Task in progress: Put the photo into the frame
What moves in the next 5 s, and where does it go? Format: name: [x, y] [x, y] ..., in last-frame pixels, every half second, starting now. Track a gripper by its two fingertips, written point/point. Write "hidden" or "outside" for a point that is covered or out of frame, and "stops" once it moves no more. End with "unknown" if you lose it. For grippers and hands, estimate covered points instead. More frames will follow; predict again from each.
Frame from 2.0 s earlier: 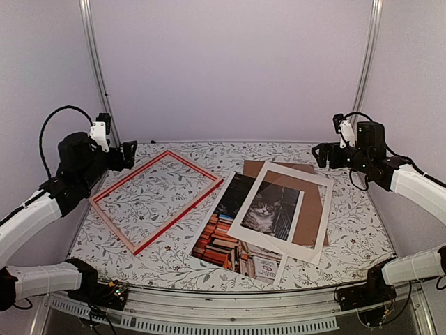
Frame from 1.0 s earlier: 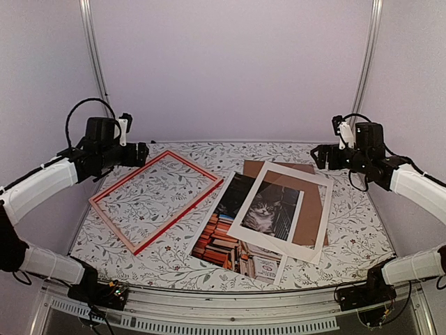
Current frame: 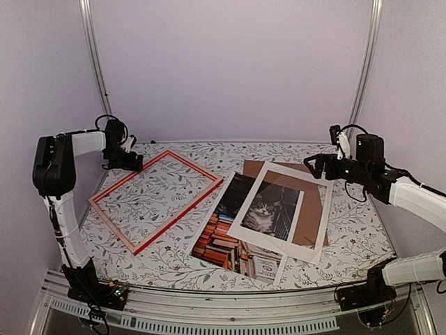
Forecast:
red wooden picture frame: [155, 195] [155, 196] [161, 201] [169, 205] [181, 212] [187, 214] stops
cat and books photo: [249, 225] [250, 225] [250, 225] [253, 226] [269, 228] [277, 228] stops
white mat border: [286, 209] [286, 209] [286, 209] [288, 209] [297, 208] [302, 207] stops
brown backing board: [282, 200] [282, 200] [282, 200] [282, 200] [290, 200] [293, 199] stops
clear plastic sheet: [286, 211] [286, 211] [286, 211] [288, 211] [300, 208] [306, 207] [306, 207] [306, 207] [306, 206] [306, 202] [305, 198]
robot's left gripper: [122, 167]/[142, 169] [124, 176]/[140, 178] [125, 183]/[133, 183] [128, 196]/[137, 196] [138, 204]/[146, 204] [141, 200]/[154, 197] [136, 176]/[154, 171] [142, 176]/[160, 171] [144, 177]/[163, 173] stops
robot's right gripper: [304, 161]/[324, 160] [301, 168]/[320, 167] [299, 170]/[317, 169] [299, 171]/[316, 171] [302, 174]/[322, 175] [332, 180]/[353, 189] [346, 196]/[363, 208] [345, 201]/[354, 212] [346, 200]/[351, 209] [343, 202]/[343, 202] [346, 185]/[346, 185]

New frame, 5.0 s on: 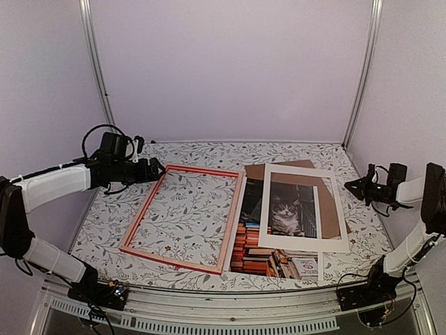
clear plastic sheet: [305, 198] [294, 173] [275, 150] [263, 135] [262, 132] [261, 132] [256, 135] [253, 138] [250, 142] [238, 146] [222, 152]
robot's left gripper: [146, 175]/[166, 171] [160, 163]/[178, 159] [187, 151]/[199, 151] [210, 163]/[220, 163] [224, 157]/[229, 158] [228, 155]/[229, 155] [218, 153]/[218, 153] [210, 147]/[210, 147] [210, 151]/[210, 151] [195, 137]/[195, 137] [178, 141]/[178, 141]
robot's right gripper: [346, 185]/[346, 185] [330, 144]/[330, 144] [306, 120]/[306, 120] [300, 109]/[300, 109] [301, 106]/[301, 106] [301, 105]/[301, 105] [302, 118]/[302, 118] [301, 122]/[301, 122] [300, 128]/[300, 128] [290, 145]/[292, 149] [280, 159]/[288, 166]

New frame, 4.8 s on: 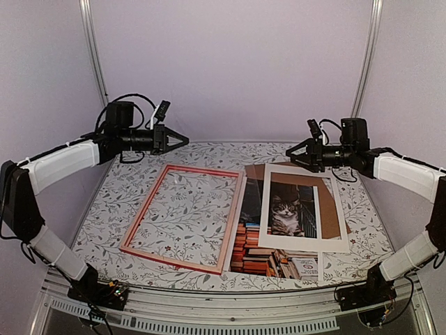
red wooden picture frame: [187, 214] [187, 214] [187, 214] [187, 214] [190, 215] [201, 217] [210, 219] stops
cat and books photo: [277, 228] [277, 228] [277, 228] [277, 228] [281, 228] [294, 224] [302, 221] stops
white mat border: [302, 207] [302, 207] [302, 207] [302, 207] [304, 206] [310, 205] [315, 204] stops
clear plastic sheet: [233, 149] [208, 157] [182, 154] [177, 149] [174, 146] [176, 150] [184, 159] [197, 165] [210, 169] [214, 187] [214, 206]
robot's left gripper: [188, 141]/[188, 141] [159, 148]/[159, 148] [134, 144]/[134, 144] [131, 138]/[131, 138] [133, 136]/[133, 136] [142, 141]/[142, 141] [150, 155]/[150, 154] [159, 162]/[159, 162] [177, 155]/[177, 155] [190, 185]/[190, 185] [186, 193]/[186, 193]
robot's right gripper: [287, 154]/[291, 160] [264, 176]/[276, 181] [223, 197]/[240, 197] [229, 204]/[240, 203] [233, 204]/[241, 203] [241, 200]/[247, 199] [254, 196]/[267, 195] [267, 180]/[282, 180] [291, 170]/[306, 171] [294, 173]/[309, 174] [293, 177]/[308, 177]

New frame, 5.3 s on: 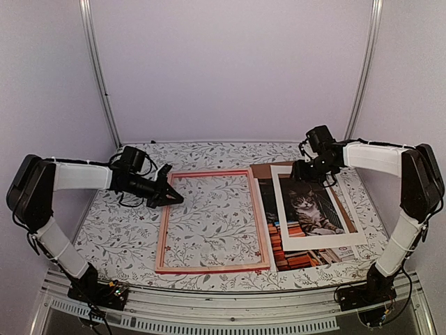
robot's right gripper: [291, 178]/[306, 179] [290, 180]/[304, 181] [290, 181]/[304, 181] [281, 184]/[297, 183] [266, 193]/[284, 189] [263, 196]/[282, 192] [263, 196]/[282, 192] [261, 199]/[280, 195] stops

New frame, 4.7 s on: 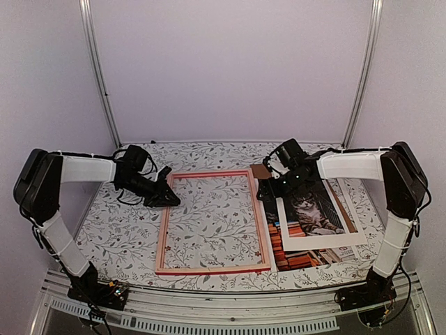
clear plastic sheet: [211, 214] [211, 207] [213, 198] [214, 194] [217, 182] [220, 184] [216, 204] [214, 209] [212, 212] stops
robot's left gripper: [178, 204]/[180, 202] [180, 191]/[180, 191] [183, 180]/[183, 180] [186, 175]/[186, 175] [188, 161]/[188, 160] [193, 165]/[193, 165] [189, 190]/[189, 190] [186, 196]/[186, 196] [181, 199]/[181, 199] [179, 202]/[179, 202] [179, 204]/[179, 204]
robot's right gripper: [257, 198]/[276, 193] [258, 199]/[277, 194] [260, 196]/[280, 191] [262, 194]/[282, 189] [273, 185]/[294, 182] [285, 178]/[306, 177] [286, 180]/[306, 178] [285, 180]/[305, 179] [282, 180]/[303, 179] [278, 186]/[298, 185] [278, 187]/[298, 185]

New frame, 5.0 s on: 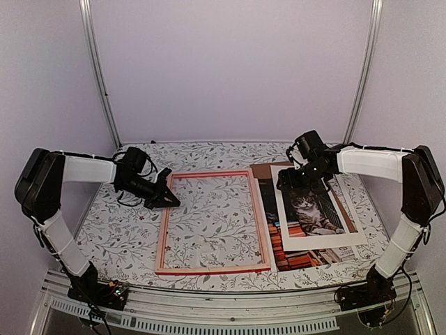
robot's left gripper: [179, 204]/[179, 204] [179, 205]/[179, 205] [179, 206]/[179, 206] [178, 207]/[178, 207] [178, 207]/[178, 207] [178, 206]/[178, 206] [178, 206]/[178, 206] [177, 205]/[179, 204] [177, 205]/[181, 201] [174, 205]/[182, 200] [170, 205]/[179, 201]

